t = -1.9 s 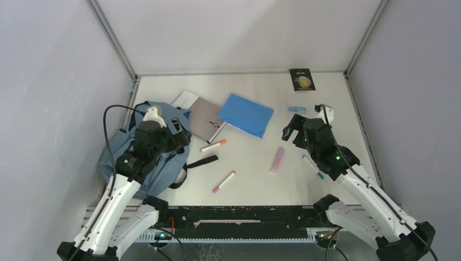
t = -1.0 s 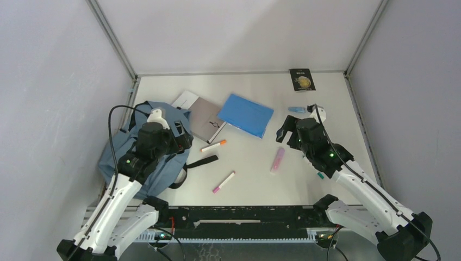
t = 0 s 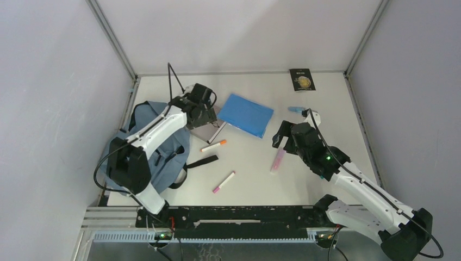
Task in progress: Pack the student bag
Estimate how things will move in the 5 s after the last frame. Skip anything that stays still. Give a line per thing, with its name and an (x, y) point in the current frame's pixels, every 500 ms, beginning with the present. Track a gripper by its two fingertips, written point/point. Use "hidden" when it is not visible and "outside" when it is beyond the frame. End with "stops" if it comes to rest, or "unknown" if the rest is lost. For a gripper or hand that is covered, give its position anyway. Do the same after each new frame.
grey and white book: (200, 116) (200, 116) (200, 116) (201, 116) (202, 117) (202, 117) (202, 117) (207, 119) (226, 121) stops
blue notebook: (246, 115) (246, 115) (246, 116) (257, 119) (272, 123) (280, 126) stops
robot's left gripper: (194, 127)/(211, 121) (201, 120)/(218, 115) (216, 109)/(232, 104) (230, 111)/(245, 108) (253, 120)/(268, 119) (241, 110)/(258, 110) (194, 106)/(211, 101) (206, 109)/(224, 107) (233, 113)/(251, 116) (201, 111)/(219, 105) (207, 126)/(223, 120)
robot's right gripper: (274, 138)/(294, 143) (266, 143)/(284, 147) (269, 147)/(288, 151) (279, 145)/(298, 150) (291, 141)/(310, 149) (291, 142)/(310, 150) (288, 141)/(306, 149) (286, 141)/(304, 148) (281, 140)/(299, 147) (254, 130)/(270, 135) (242, 125)/(253, 130)

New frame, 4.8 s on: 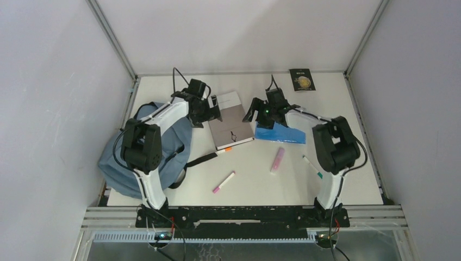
grey and white book: (230, 120) (228, 119) (227, 113) (226, 114) (225, 116) (225, 116) (225, 115) (225, 115) (225, 116) (225, 116) (224, 112)
robot's left gripper: (204, 126)/(221, 120) (210, 130)/(226, 124) (210, 126)/(226, 119) (201, 110)/(218, 102) (201, 144)/(215, 130) (213, 142)/(220, 126) (218, 138)/(223, 122) (218, 139)/(223, 123) (218, 140)/(223, 124) (222, 136)/(225, 121) (223, 125)/(224, 123)
robot's right gripper: (244, 121)/(257, 126) (245, 126)/(247, 127) (245, 121)/(245, 121) (246, 105)/(246, 105) (246, 107)/(246, 107) (245, 106)/(245, 106) (245, 106)/(245, 106) (247, 106)/(247, 106) (248, 106)/(248, 106) (246, 110)/(246, 110) (246, 111)/(249, 119)

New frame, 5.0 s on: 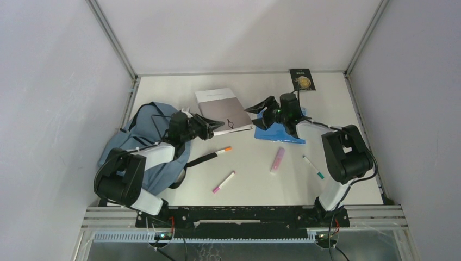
grey and white book: (223, 111) (225, 107) (229, 105) (228, 102) (234, 100) (235, 110) (233, 121) (231, 118) (233, 115) (237, 112) (261, 118)
robot's left gripper: (223, 125)/(224, 123) (224, 125)/(224, 123) (229, 125)/(229, 123) (226, 124)/(227, 122) (217, 130)/(226, 122) (202, 125)/(210, 116) (206, 120)/(209, 115) (202, 117)/(203, 113) (198, 122)/(199, 117) (177, 122)/(187, 109) (162, 136)/(177, 123)
robot's right gripper: (246, 110)/(250, 121) (255, 122)/(260, 135) (244, 123)/(246, 133) (241, 118)/(241, 125) (250, 114)/(250, 114) (258, 125)/(258, 125) (257, 128)/(257, 128) (250, 123)/(250, 132) (240, 124)/(239, 131) (252, 121)/(252, 121) (277, 122)/(277, 122)

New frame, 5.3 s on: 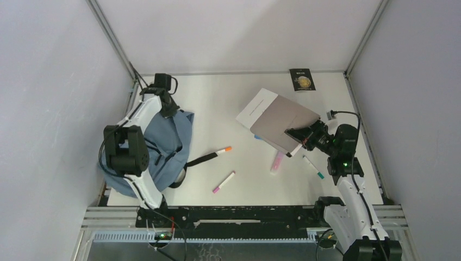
blue-grey backpack: (148, 151) (158, 146) (172, 145) (177, 150) (179, 149) (179, 149) (189, 135) (202, 127) (205, 130) stops
grey and white book: (278, 122) (282, 127) (285, 128) (285, 128) (285, 128) (285, 129) (285, 129) (280, 126) (257, 119) (229, 121) (208, 122)
robot's left gripper: (172, 116)/(172, 116) (191, 101)/(191, 101) (212, 123)/(212, 123) (201, 129)/(220, 135) (186, 125)/(201, 121) (198, 133)/(198, 133) (193, 101)/(193, 101) (203, 99)/(203, 99) (202, 102)/(202, 102) (205, 105)/(205, 105) (205, 105)/(205, 105)
robot's right gripper: (287, 132)/(287, 132) (291, 136)/(291, 136) (293, 136)/(293, 136) (294, 136)/(294, 136) (294, 137)/(294, 137) (294, 137)/(294, 137) (293, 137)/(293, 137) (292, 135)/(292, 135) (269, 130)/(269, 130) (243, 127)/(243, 127) (216, 127)/(216, 127)

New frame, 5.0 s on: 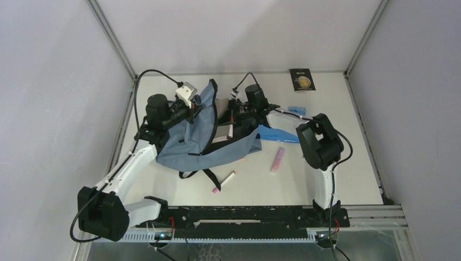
blue-grey backpack: (205, 132) (206, 132) (207, 132) (207, 132) (206, 129) (203, 126) (200, 127) (196, 129) stops
grey and white book: (206, 123) (195, 123) (199, 126) (202, 129) (201, 127) (198, 124) hidden hidden hidden hidden hidden
robot's left gripper: (205, 104)/(205, 104) (204, 102)/(204, 102) (203, 102)/(203, 102) (202, 101)/(202, 101) (200, 100)/(200, 100) (193, 94)/(193, 94) (182, 93)/(182, 93) (174, 74)/(191, 76) (237, 87)/(253, 88) (252, 103)/(268, 104) (255, 115)/(270, 116)
robot's right gripper: (214, 126)/(214, 126) (201, 127)/(205, 129) (207, 127)/(221, 133) (219, 121)/(235, 124) (255, 106)/(272, 112) (292, 128)/(308, 138) (300, 126)/(312, 136) (298, 125)/(310, 135) (298, 125)/(309, 135) (300, 123)/(310, 134) (297, 121)/(305, 132)

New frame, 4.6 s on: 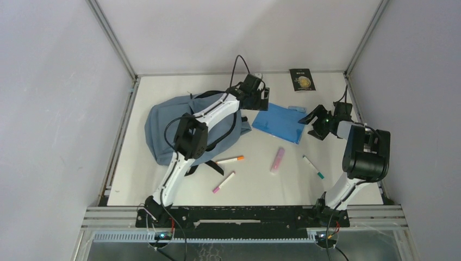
blue notebook: (279, 123) (278, 123) (276, 124) (278, 126) (280, 128) (282, 132) (281, 132) (278, 132) (276, 132) stops
robot's left gripper: (252, 108)/(267, 109) (257, 116)/(271, 116) (257, 115)/(270, 115) (257, 116)/(270, 116) (261, 123)/(274, 123) (259, 117)/(271, 117) (258, 120)/(271, 119) (261, 124)/(274, 123) (263, 125)/(275, 124) (262, 126)/(274, 125) (253, 112)/(266, 111)
robot's right gripper: (300, 122)/(309, 132) (293, 122)/(301, 132) (291, 125)/(296, 136) (293, 122)/(297, 134) (300, 129)/(307, 142) (302, 129)/(309, 142) (300, 129)/(308, 142) (291, 127)/(299, 139) (294, 118)/(299, 130) (296, 123)/(302, 135) (280, 139)/(289, 148)

